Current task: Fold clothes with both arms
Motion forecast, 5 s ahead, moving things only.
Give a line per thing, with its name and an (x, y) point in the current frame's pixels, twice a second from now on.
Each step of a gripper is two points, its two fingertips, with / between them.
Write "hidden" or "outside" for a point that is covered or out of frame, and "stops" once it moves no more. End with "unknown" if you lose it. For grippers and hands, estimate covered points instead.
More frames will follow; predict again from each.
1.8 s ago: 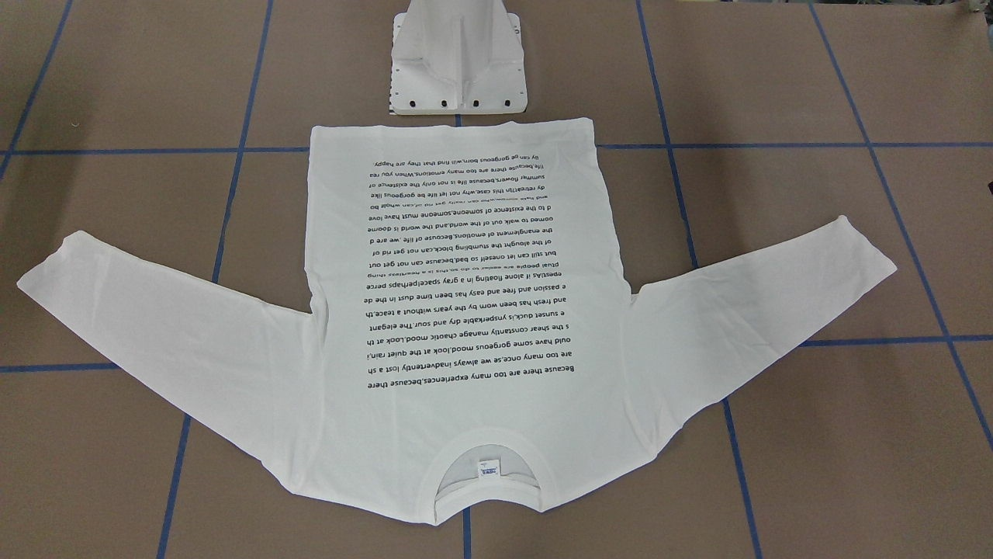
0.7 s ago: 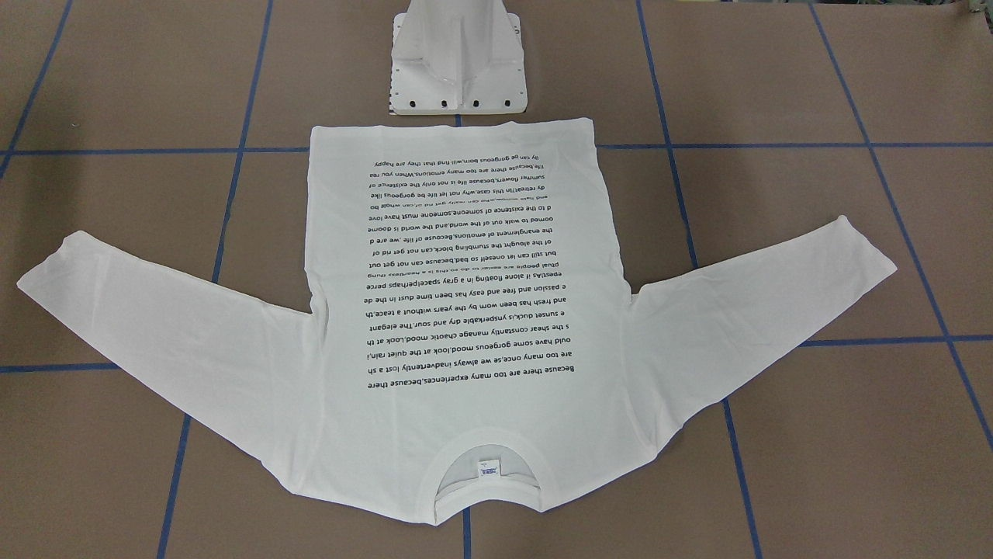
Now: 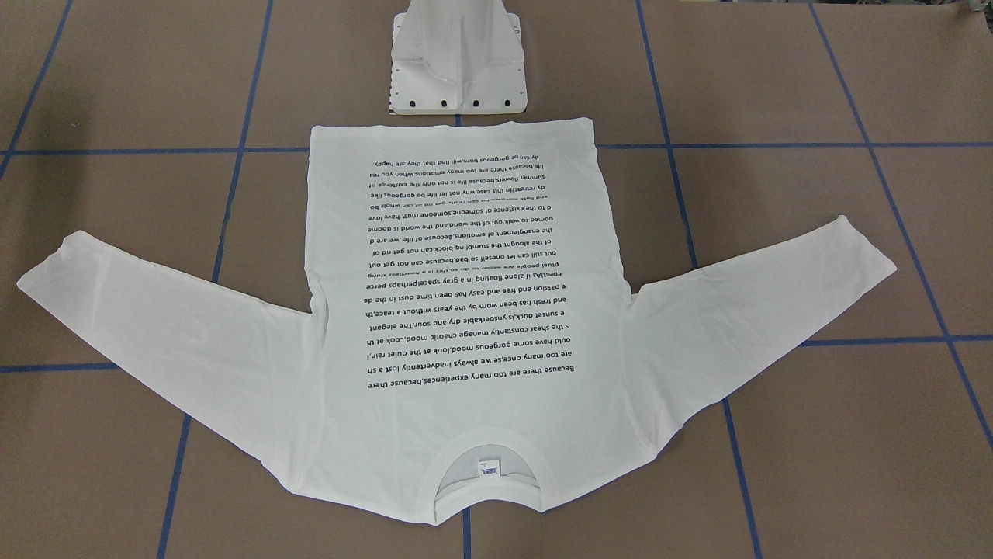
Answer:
white long-sleeved shirt with black text: (462, 318) (462, 318) (462, 318) (462, 318) (462, 318) (462, 318) (462, 318) (467, 321) (484, 323) (498, 323) (503, 322)
robot's right gripper: outside (13, 231)/outside (72, 244)/(23, 247) (86, 245)/(45, 247) (86, 246)/(51, 248) (77, 248)/(75, 248) (66, 251)/(64, 251) (87, 293)/(85, 293) (218, 325)/(216, 325) (399, 347)/(397, 346) (528, 327)/(526, 327)

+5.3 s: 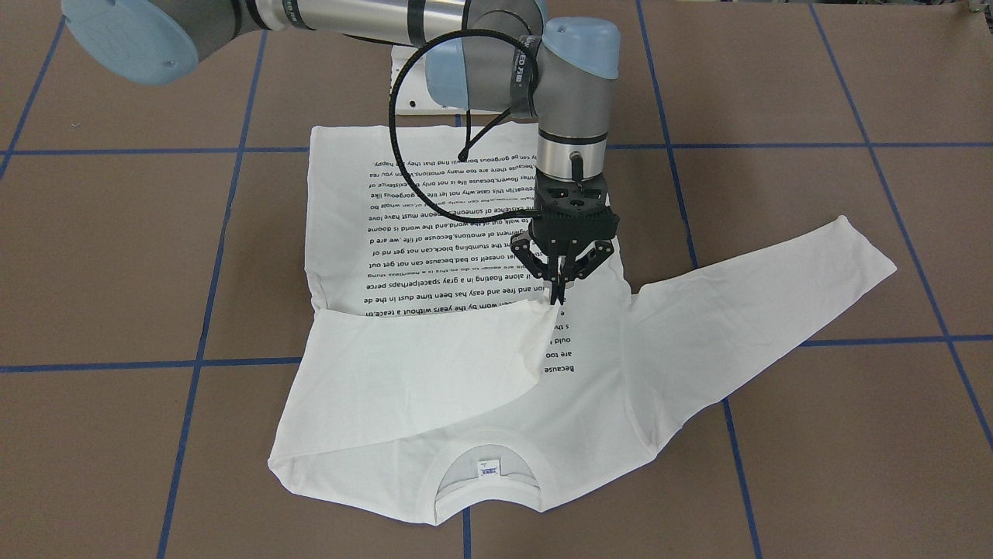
robot's left gripper: outside outside outside outside/(951, 201) (936, 254)/(877, 239) (911, 248)/(859, 237) (879, 233)/(831, 220) (863, 233)/(820, 220) (841, 229)/(837, 228) (840, 232)/(839, 232) (829, 283)/(829, 283)
robot's right gripper: (555, 303)/(553, 303) (584, 299)/(550, 297) (557, 343)/(490, 335) (383, 391)/(307, 390) (110, 386)/(19, 404) outside outside stops

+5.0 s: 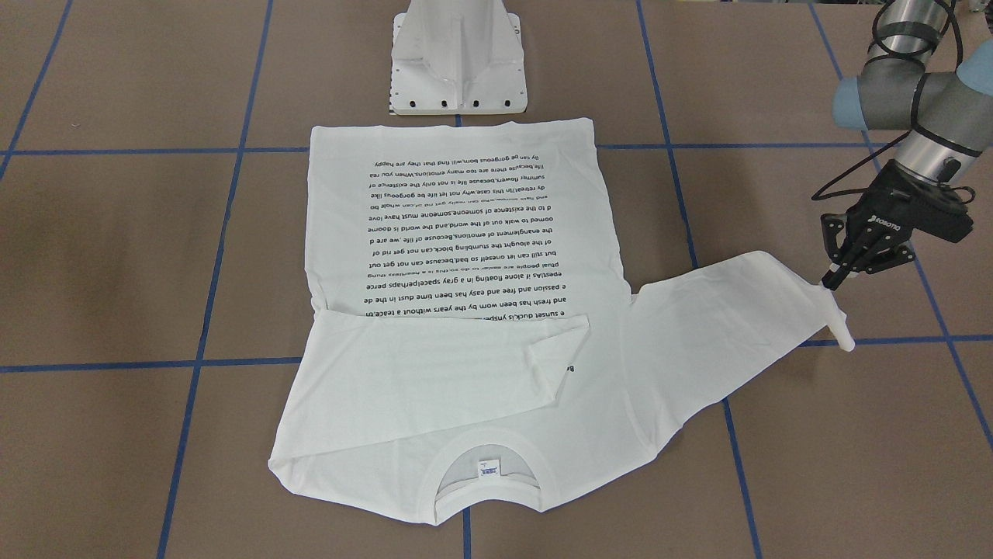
white long-sleeved shirt with black text: (501, 323) (490, 324) (478, 324) (470, 324) stops
robot's left gripper: (826, 287)/(825, 287) (755, 325)/(754, 325) (613, 319)/(613, 319) (483, 310)/(482, 310) (409, 268)/(408, 267) (374, 259)/(366, 255) (419, 274)/(373, 253) (563, 289)/(504, 260) (703, 290)/(640, 253) (728, 288)/(664, 249) (729, 285)/(665, 247)
robot's right gripper: outside outside outside outside outside outside (1, 324)/outside (154, 336)/(75, 348) (322, 312)/(255, 314) (405, 320)/(345, 314) (437, 329)/(381, 320)

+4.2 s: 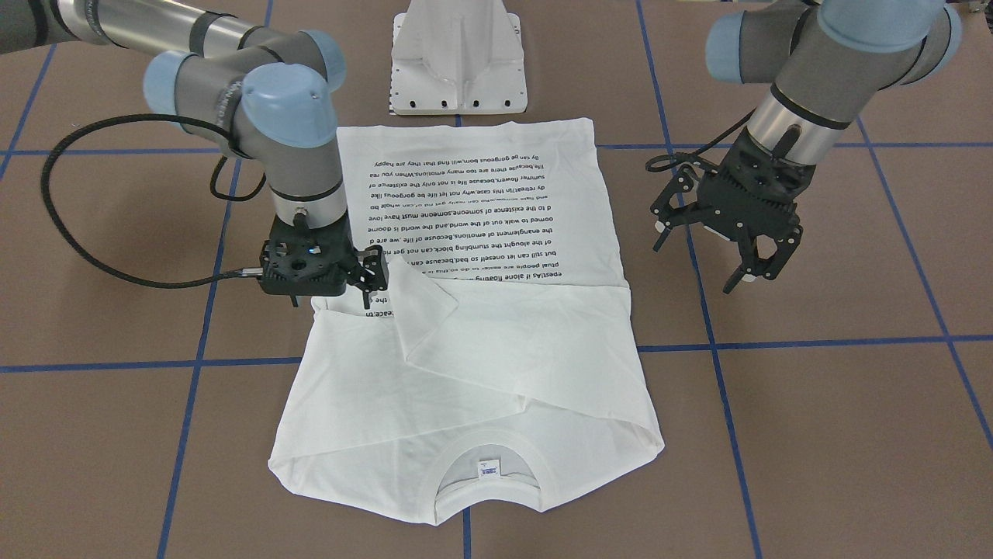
robot's left gripper: (723, 288)/(660, 250) (728, 286)/(665, 248) (728, 285)/(665, 247) (729, 284)/(665, 246) (731, 280)/(668, 242) (732, 279)/(669, 242) (732, 279)/(669, 242) (731, 279)/(668, 242) (730, 279)/(667, 241) (730, 259)/(666, 225) (679, 176)/(623, 155)
robot's right gripper: (366, 305)/(302, 303) (424, 329)/(366, 322) (439, 325)/(384, 316) (438, 328)/(384, 319) (440, 331)/(385, 321) (435, 333)/(381, 324) (419, 332)/(365, 325) (354, 336)/(297, 335) (309, 362)/(244, 369) (309, 310)/(239, 319) (286, 200)/(220, 203)

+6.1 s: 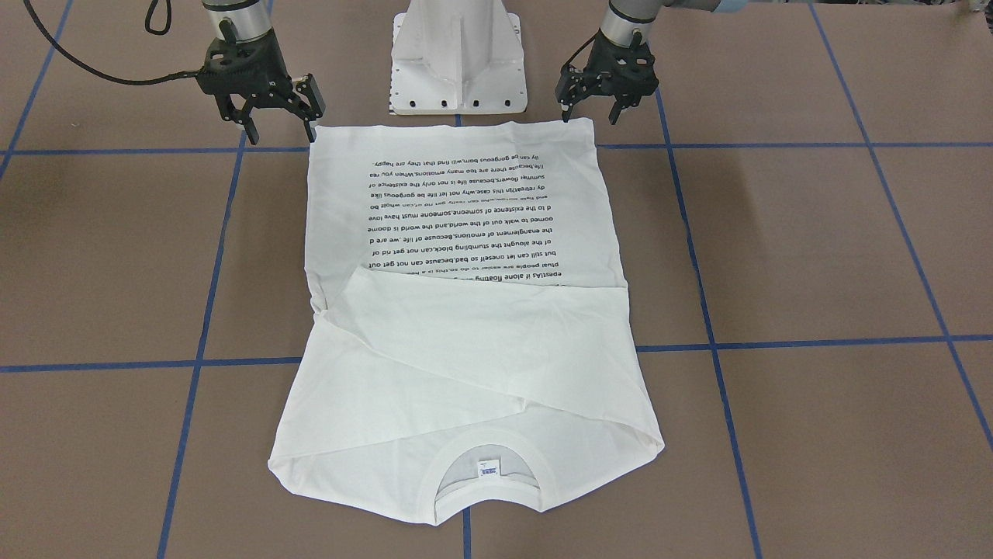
white long-sleeved shirt with black text: (466, 323) (466, 323) (466, 323) (466, 323) (466, 323) (466, 322) (466, 321) (466, 321) (466, 321) (465, 321) (458, 304)
robot's left gripper: (609, 124)/(566, 121) (605, 128)/(571, 127) (599, 123)/(570, 122) (586, 123)/(575, 122) (577, 120)/(575, 120) (568, 110)/(566, 109) stops
robot's right gripper: (311, 142)/(259, 143) (313, 140)/(260, 142) (312, 139)/(260, 141) (311, 140)/(259, 141) (311, 139)/(259, 140) (318, 130)/(269, 129) (323, 126)/(291, 126) (327, 130)/(296, 130) (335, 133)/(308, 132) (334, 136)/(309, 135) (328, 136)/(318, 136)

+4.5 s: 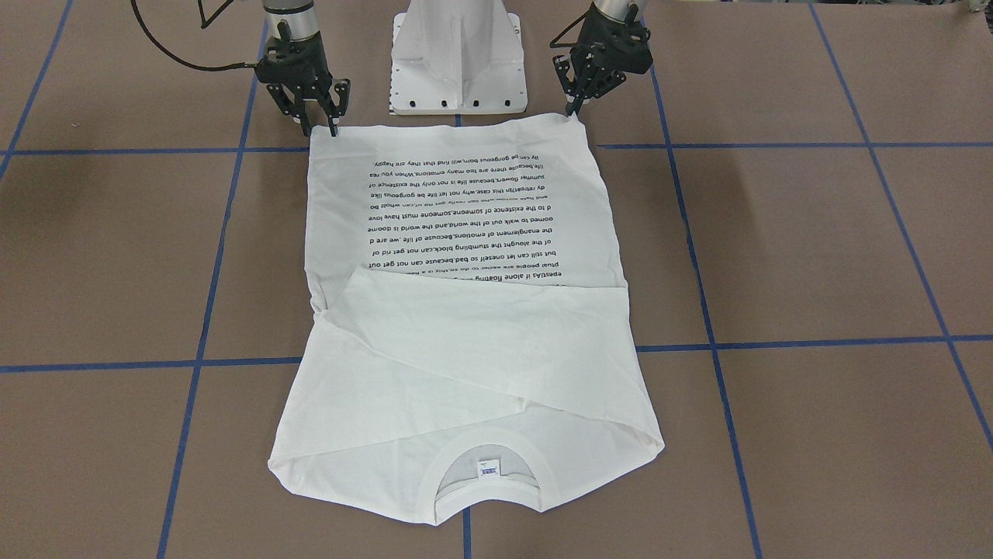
white long-sleeved shirt with black text: (466, 321) (458, 304) (450, 287) (447, 284) (446, 293) (445, 302) (446, 310) (446, 317) (447, 323) stops
robot's left gripper: (570, 115)/(569, 115) (570, 115)/(569, 115) (569, 95)/(568, 95) (584, 4)/(582, 3) (575, 67)/(573, 66) (617, 172)/(615, 172) (619, 246)/(618, 246) (605, 326)/(603, 326) (607, 356)/(605, 356) (608, 358)/(606, 358) (638, 338)/(596, 330)
robot's right gripper: (334, 136)/(309, 135) (329, 136)/(318, 136) (306, 120)/(304, 119) (263, 34)/(261, 34) (259, 64)/(256, 64) (258, 143)/(255, 142) (279, 239)/(277, 238) (289, 331)/(287, 330) (281, 365)/(279, 365) (272, 374)/(265, 373) (296, 375)/(246, 370)

